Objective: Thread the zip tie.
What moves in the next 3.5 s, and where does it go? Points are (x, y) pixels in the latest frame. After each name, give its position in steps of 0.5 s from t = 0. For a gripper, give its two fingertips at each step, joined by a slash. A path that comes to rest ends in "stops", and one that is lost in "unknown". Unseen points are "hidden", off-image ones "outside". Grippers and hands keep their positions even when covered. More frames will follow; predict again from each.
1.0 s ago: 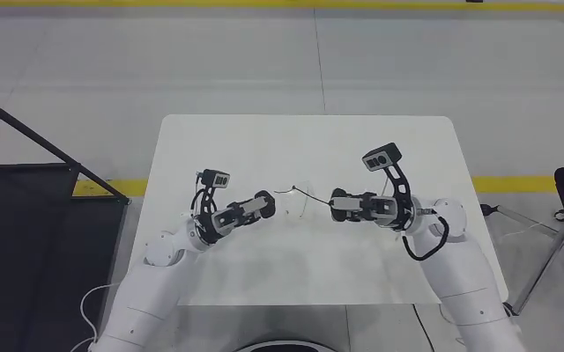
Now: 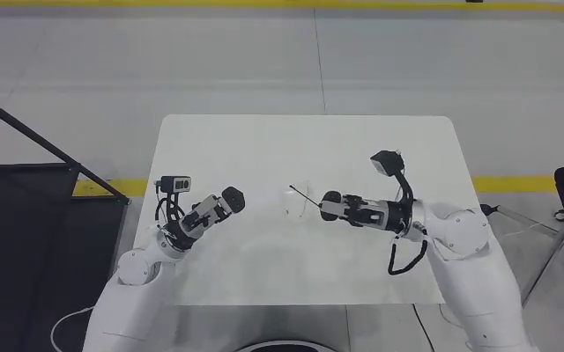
black zip tie: (305, 195) (292, 210) (302, 197) (298, 199) (293, 202) stops
robot's right gripper: (319, 204)/(319, 204) (301, 220)/(301, 220) (307, 208)/(307, 208) (312, 210)/(312, 210) (299, 214)/(300, 214) (292, 215)/(293, 215) (289, 216)/(294, 214) (287, 217)/(298, 210)

